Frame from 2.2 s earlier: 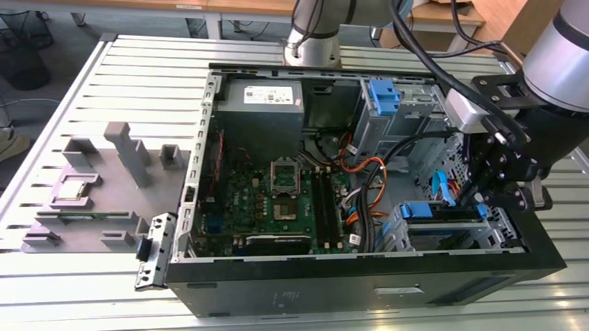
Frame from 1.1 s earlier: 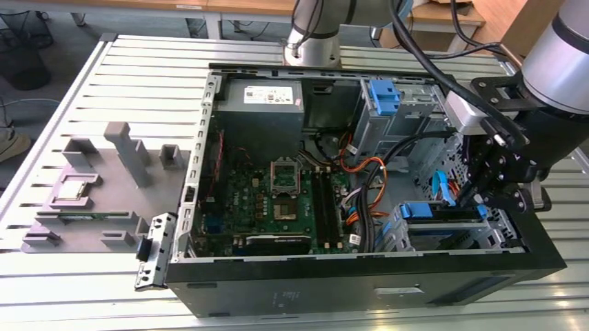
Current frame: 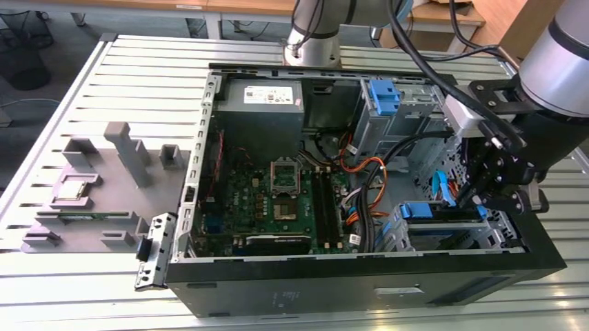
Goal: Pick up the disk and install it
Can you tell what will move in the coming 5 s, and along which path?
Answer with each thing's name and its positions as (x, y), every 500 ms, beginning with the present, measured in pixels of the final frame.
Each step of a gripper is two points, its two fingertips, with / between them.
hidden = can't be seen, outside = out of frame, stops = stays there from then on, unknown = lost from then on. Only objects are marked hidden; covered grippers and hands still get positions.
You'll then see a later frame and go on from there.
gripper: (469, 199)/(471, 204) (468, 200)/(470, 205) (468, 200)/(470, 205) (467, 201)/(469, 206) (466, 202)/(469, 206) (466, 203)/(468, 207) (466, 203)/(468, 207) (465, 202)/(467, 208) (464, 200)/(469, 209) (469, 196)/(474, 205) (475, 189)/(480, 198)

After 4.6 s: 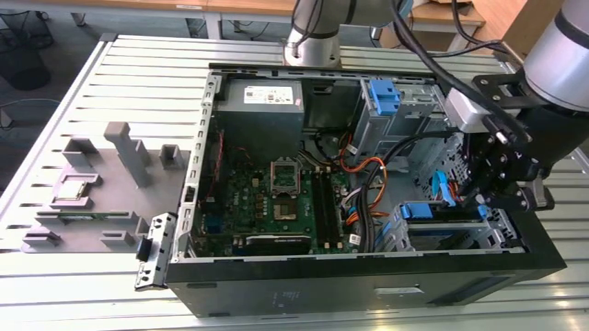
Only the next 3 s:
gripper: (470, 194)/(475, 204) (476, 187)/(481, 197) (481, 182)/(487, 191) (481, 182)/(487, 191) (476, 182)/(481, 192) (473, 182)/(478, 192) (470, 182)/(475, 191)

